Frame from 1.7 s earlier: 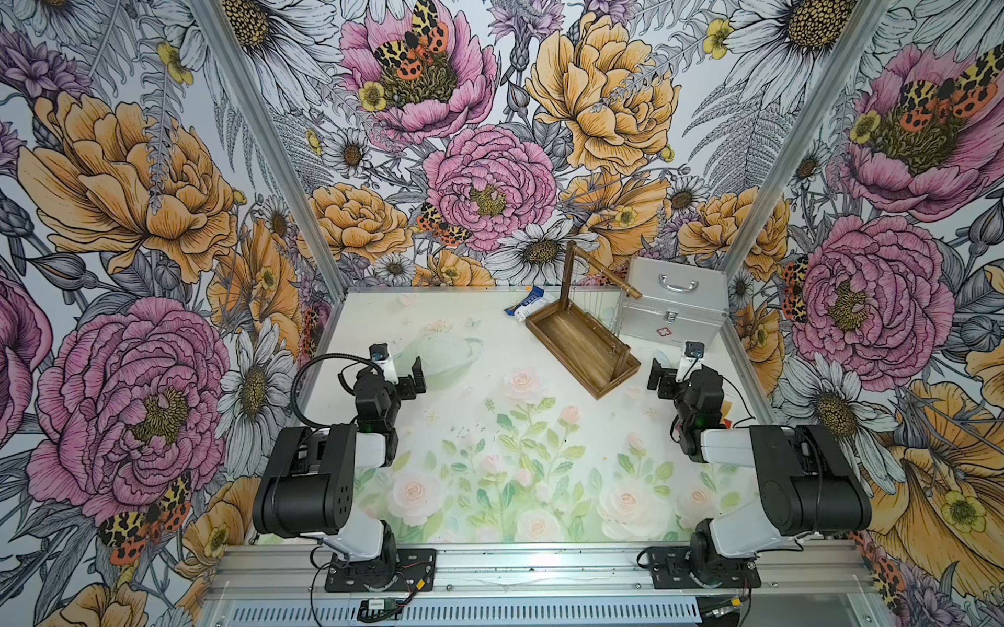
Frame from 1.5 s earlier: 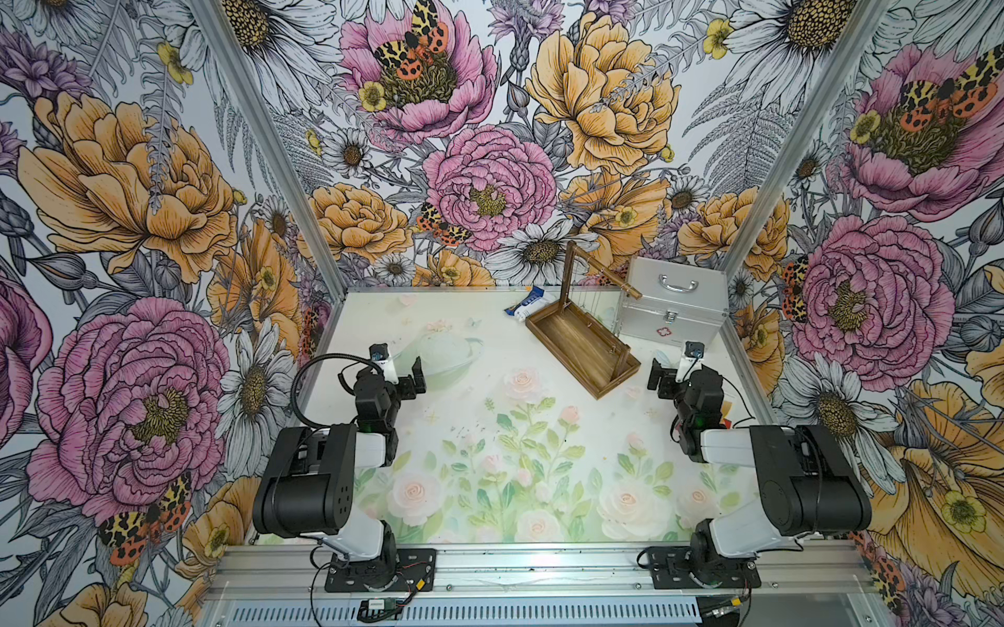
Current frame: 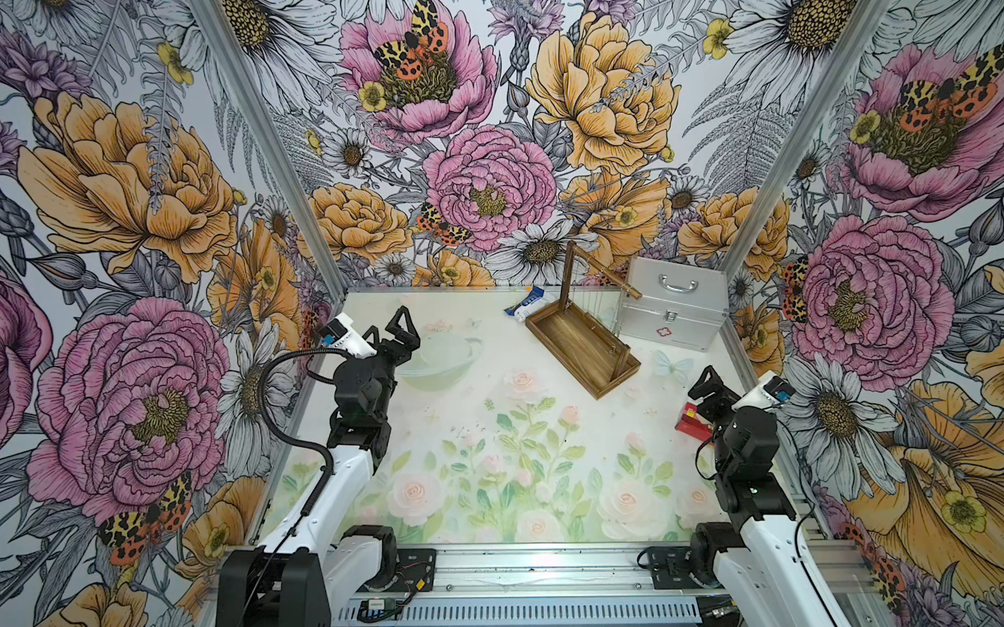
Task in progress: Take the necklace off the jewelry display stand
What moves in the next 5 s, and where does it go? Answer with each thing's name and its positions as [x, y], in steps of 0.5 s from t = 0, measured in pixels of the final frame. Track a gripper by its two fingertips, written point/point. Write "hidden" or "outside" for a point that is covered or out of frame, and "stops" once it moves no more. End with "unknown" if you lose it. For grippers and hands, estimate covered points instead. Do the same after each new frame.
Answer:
wooden jewelry display stand: [585, 331] [585, 331] [585, 331] [585, 331] [585, 331] [585, 331] [579, 331] [563, 331] [546, 333] [535, 335] [531, 338]
thin silver chain necklace: [615, 312] [615, 312] [615, 312] [615, 312] [615, 312] [615, 312] [610, 311] [596, 309] [575, 309] [560, 309] [554, 309]
robot's left gripper: [376, 326]/[405, 308] [414, 330]/[445, 313] [446, 344]/[482, 332] [447, 348]/[483, 337] [447, 348]/[483, 336] [446, 348]/[481, 335] [446, 348]/[481, 335] [446, 348]/[480, 335] [442, 347]/[476, 333] [436, 347]/[470, 332] [432, 347]/[465, 330]
robot's right gripper: [707, 368]/[743, 395] [706, 372]/[740, 399] [642, 370]/[661, 383] [612, 375]/[630, 389] [599, 383]/[615, 397] [603, 383]/[616, 394] [605, 381]/[611, 386] [603, 377]/[606, 380] [592, 370]/[595, 372] [584, 365]/[587, 366] [585, 365]/[588, 365]

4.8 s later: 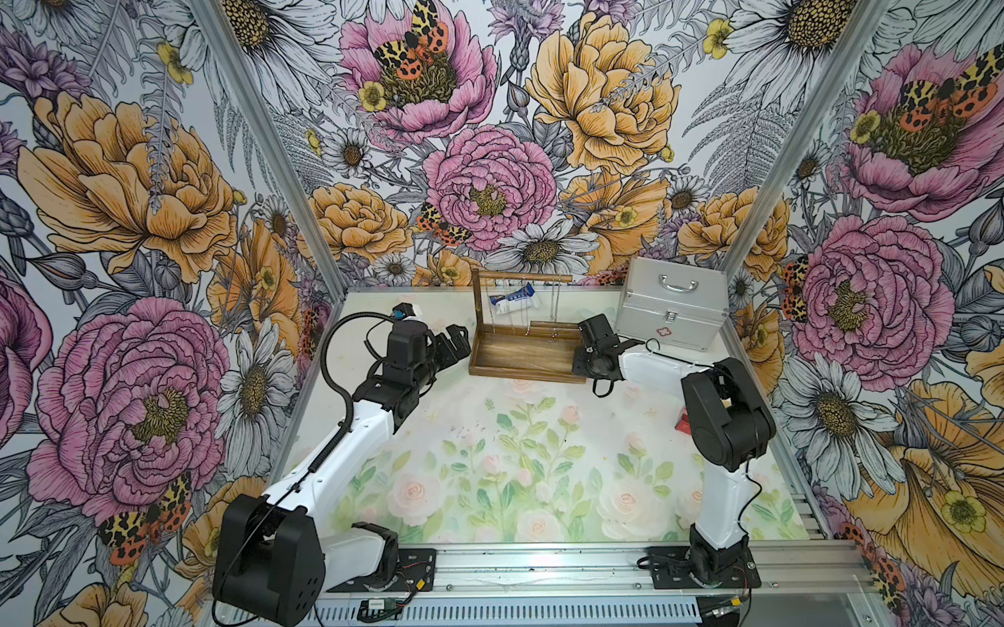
robot's left gripper: [432, 347]/[465, 330] [430, 347]/[462, 329] [430, 348]/[462, 331] [430, 348]/[462, 331] [414, 345]/[445, 324] [398, 337]/[432, 317] [422, 356]/[462, 351] [425, 374]/[465, 372] stops
robot's right gripper: [583, 366]/[585, 366] [588, 364]/[591, 364] [589, 364]/[596, 365] [588, 357]/[606, 359] [610, 349]/[633, 352] [634, 353]/[653, 356] [627, 354]/[641, 354] [604, 330]/[615, 329] [576, 280]/[587, 280] [563, 288]/[573, 287] [561, 287]/[569, 286]

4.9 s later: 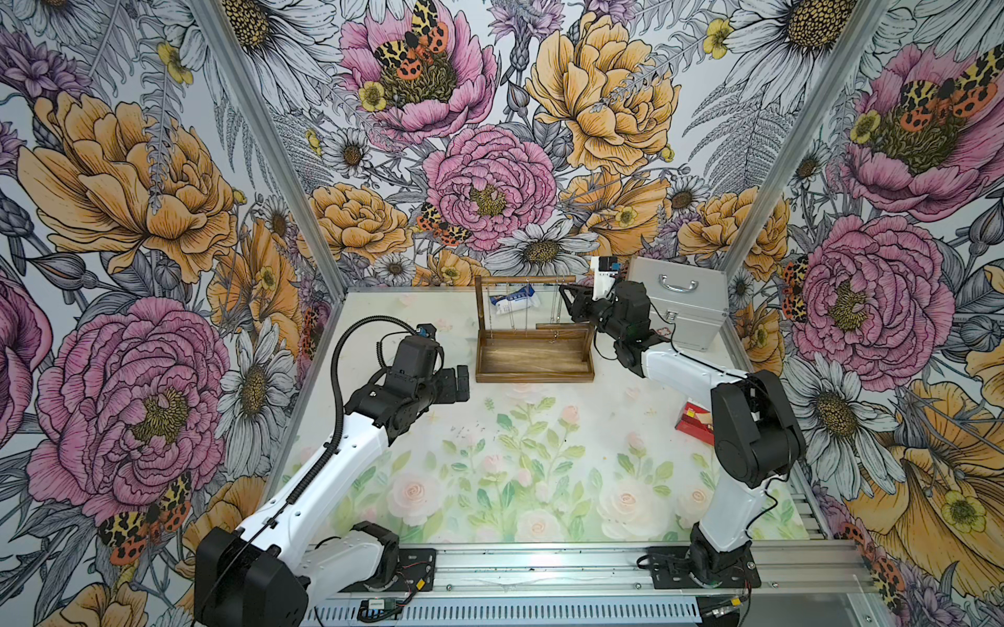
thin silver chain necklace: [557, 309] [557, 309] [557, 309] [557, 309] [557, 309] [562, 311] [573, 315] [585, 320] [595, 317] [606, 310] [616, 310]
robot's left gripper: [425, 377]/[467, 376] [425, 377]/[467, 376] [425, 377]/[467, 376] [425, 377]/[467, 376] [425, 377]/[467, 376] [425, 377]/[467, 376] [425, 377]/[467, 376] [425, 377]/[467, 376] [425, 377]/[466, 376] [418, 375]/[460, 373] [389, 367]/[435, 360]
robot's right gripper: [561, 287]/[569, 286] [562, 288]/[569, 288] [560, 285]/[567, 285] [561, 285]/[564, 285] [562, 285]/[563, 285] [566, 289]/[566, 289] [575, 286]/[576, 286] [591, 287]/[591, 287] [603, 282]/[604, 282] [615, 274]/[615, 274] [627, 264]/[628, 264]

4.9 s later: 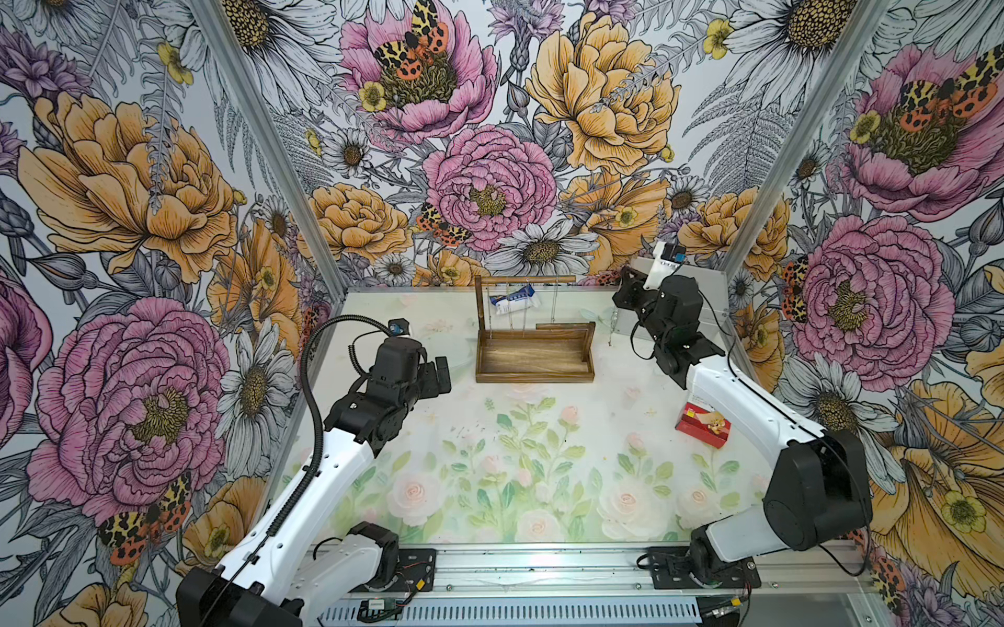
thin silver chain necklace: [615, 310] [618, 309] [591, 326] [578, 339] [575, 342] [573, 345] [573, 346] [573, 346] [573, 346] [573, 348] [568, 356]
robot's left gripper: [397, 369]/[442, 363] [384, 362]/[431, 356] [475, 360]/[515, 384] [532, 352]/[567, 378] [556, 342]/[583, 364] [569, 338]/[589, 353] [576, 348]/[589, 358] [579, 348]/[589, 357] [581, 354]/[590, 360] [586, 362]/[588, 364] [580, 385]/[581, 385]
robot's right gripper: [624, 268]/[625, 268] [625, 265]/[625, 265] [599, 286]/[599, 286] [583, 302]/[584, 301] [581, 304]/[582, 304] [579, 309]/[580, 309] [579, 311]/[580, 311] [579, 309]/[580, 309] [579, 309]/[580, 309] [579, 310]/[580, 309] [575, 317]/[576, 317]

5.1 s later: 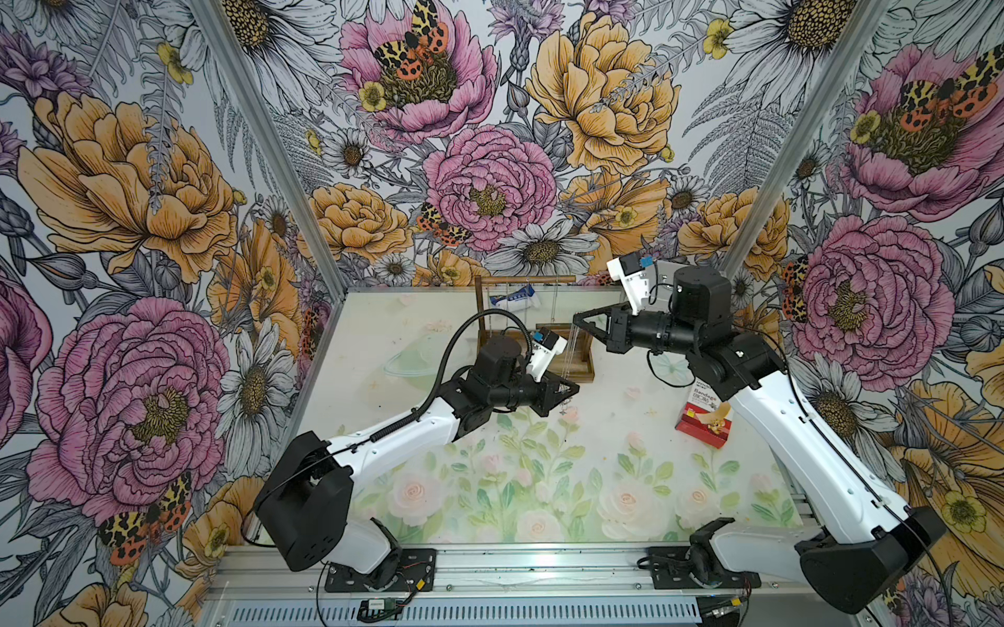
thin silver chain necklace: [568, 357] [529, 390] [496, 422] [479, 451] [479, 460] stops
robot's left gripper: [577, 388]/[578, 389] [533, 414]/[535, 414] [502, 457]/[503, 457] [485, 485]/[486, 485] [477, 495]/[479, 495] [477, 489]/[478, 489] [471, 493]/[475, 492] [466, 488]/[479, 484] [472, 477]/[484, 475] [478, 482]/[484, 481] [476, 486]/[480, 486]
robot's right gripper: [574, 319]/[574, 319] [536, 349]/[536, 349] [500, 379]/[501, 379] [484, 404]/[485, 403] [483, 415]/[484, 415] [483, 419]/[483, 419] [480, 417]/[481, 416] [482, 415]/[482, 415] stops

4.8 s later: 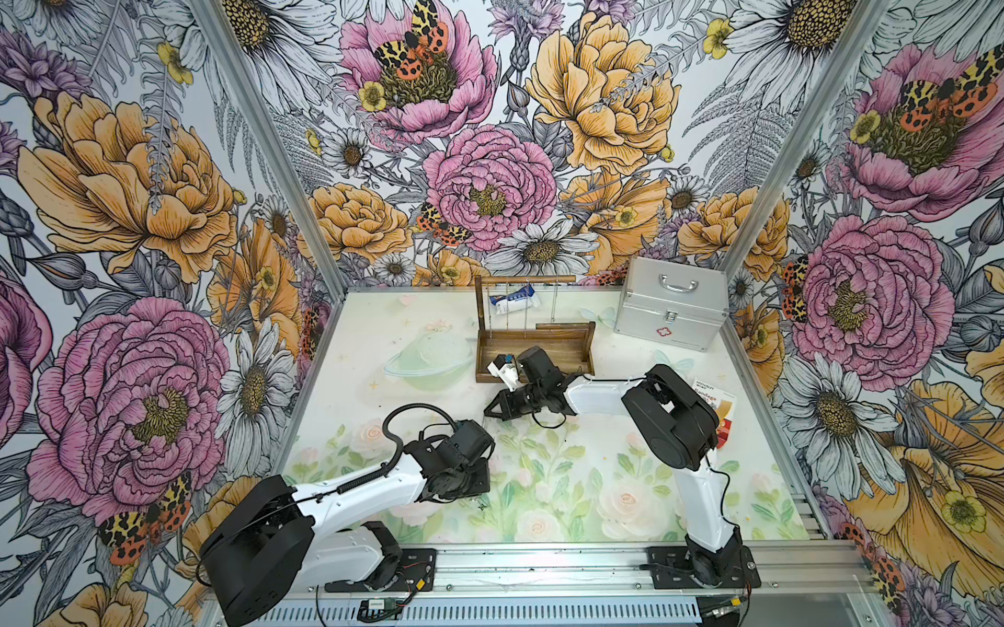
robot's left gripper: [478, 484]/[482, 484] [477, 486]/[481, 486] [477, 486]/[480, 486] [477, 486]/[480, 486] [476, 486]/[480, 486] [476, 486]/[482, 485] [474, 486]/[484, 484] [495, 445]/[522, 443] [495, 403]/[535, 404] [469, 388]/[511, 385] [440, 404]/[482, 393]
robot's right gripper: [486, 412]/[486, 412] [486, 411]/[487, 411] [487, 409]/[487, 409] [488, 408]/[488, 408] [487, 407]/[490, 407] [489, 404]/[492, 404] [504, 398]/[509, 397] [570, 374]/[578, 373] [632, 367]/[649, 374] [626, 364]/[643, 371] [612, 351]/[625, 354]

